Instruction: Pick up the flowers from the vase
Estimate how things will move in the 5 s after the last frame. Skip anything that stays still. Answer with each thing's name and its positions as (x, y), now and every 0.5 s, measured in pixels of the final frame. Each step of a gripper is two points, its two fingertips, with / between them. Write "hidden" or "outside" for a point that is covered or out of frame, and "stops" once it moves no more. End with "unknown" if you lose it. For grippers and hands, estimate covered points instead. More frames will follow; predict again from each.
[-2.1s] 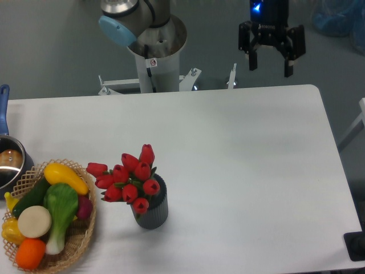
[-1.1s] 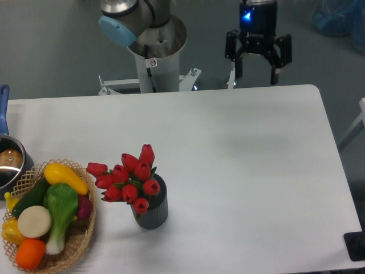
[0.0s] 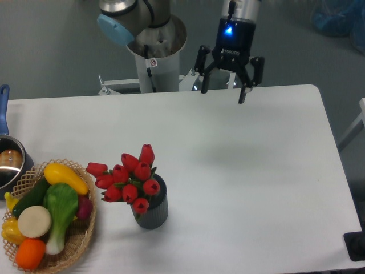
gripper: (241, 100)/(207, 91) (213, 120)/(181, 105) (199, 135)/(169, 117) (185, 153)/(158, 131) (182, 167)/(156, 142) (182, 177)/(156, 152) (176, 191)/(152, 164) (165, 195)/(142, 168) (159, 199)/(138, 171) (155, 200)/(134, 171) (152, 203)/(131, 175)

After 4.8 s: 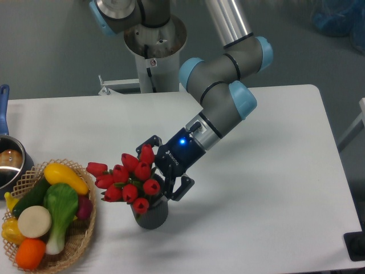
red tulip bouquet: (129, 182) (128, 182) (127, 182) (126, 182) (127, 178) (127, 166) (122, 151) (119, 140) (117, 131) (117, 120) (160, 119)
gripper: (152, 202)/(132, 173) (148, 203)/(129, 175) (141, 200)/(130, 184) (139, 197)/(133, 187) (141, 194)/(134, 185) (142, 182)/(134, 172) (133, 170)/(125, 160) (131, 161)/(122, 150) (131, 153)/(121, 143) (130, 146)/(120, 135) (182, 137)/(169, 129)

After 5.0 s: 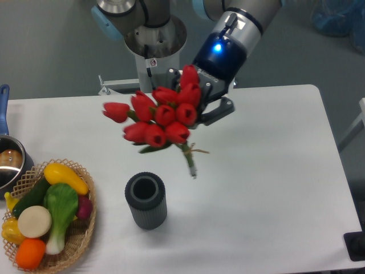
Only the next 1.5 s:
red tulip bouquet: (160, 119) (199, 121) (238, 123) (277, 125)
gripper: (182, 137)/(169, 129) (241, 136)/(227, 131) (283, 131)/(268, 129) (292, 132)/(278, 129)

